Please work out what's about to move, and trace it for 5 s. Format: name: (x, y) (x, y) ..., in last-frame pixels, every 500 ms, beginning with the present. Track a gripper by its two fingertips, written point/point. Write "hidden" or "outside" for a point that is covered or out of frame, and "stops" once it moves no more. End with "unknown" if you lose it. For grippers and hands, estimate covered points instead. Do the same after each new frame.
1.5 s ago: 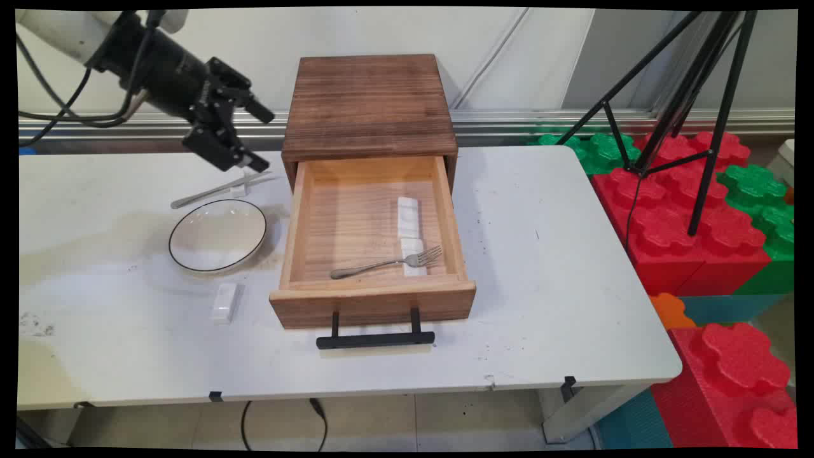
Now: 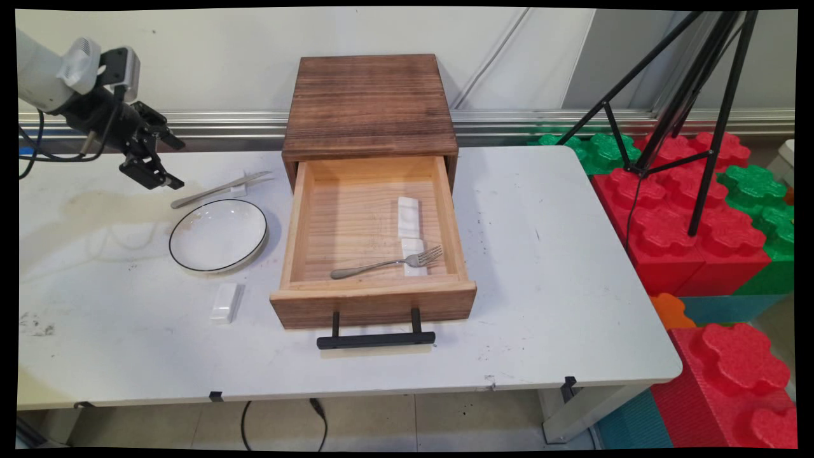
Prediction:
black robot gripper: (181, 186)/(182, 146) (184, 190)/(184, 152) (187, 194)/(186, 158) (191, 197)/(189, 163) (203, 197)/(200, 165) (209, 198)/(207, 166) (212, 199)/(209, 171) (213, 198)/(211, 179) (215, 194)/(214, 188) (214, 190)/(214, 183) (214, 184)/(214, 178)

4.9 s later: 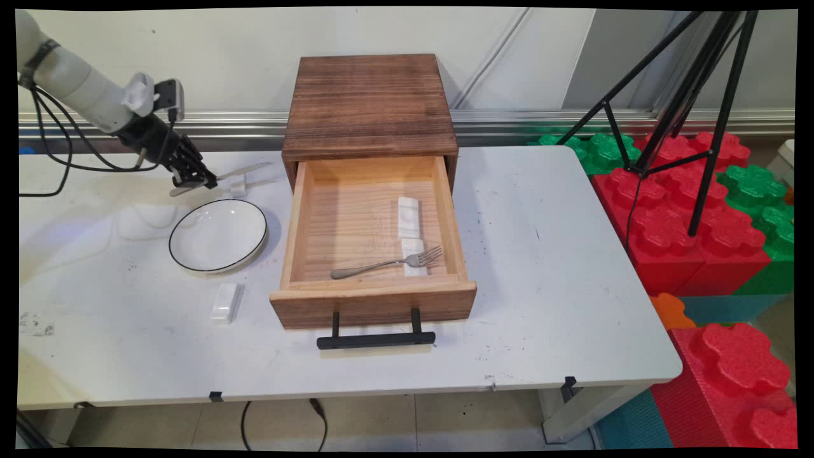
silver table knife: (220, 178) (225, 164) (242, 152) (266, 140) (310, 134) (359, 150) (380, 174) (383, 189) (374, 202) (371, 209) (372, 217)
black robot gripper: (214, 186)/(214, 179) (217, 173)/(217, 166) (232, 163)/(234, 155) (256, 153)/(258, 144) (300, 149)/(301, 140) (345, 164)/(347, 155) (370, 185)/(371, 178) (374, 200)/(375, 192) (365, 211)/(367, 203) (363, 217)/(365, 210) (366, 225)/(366, 206)

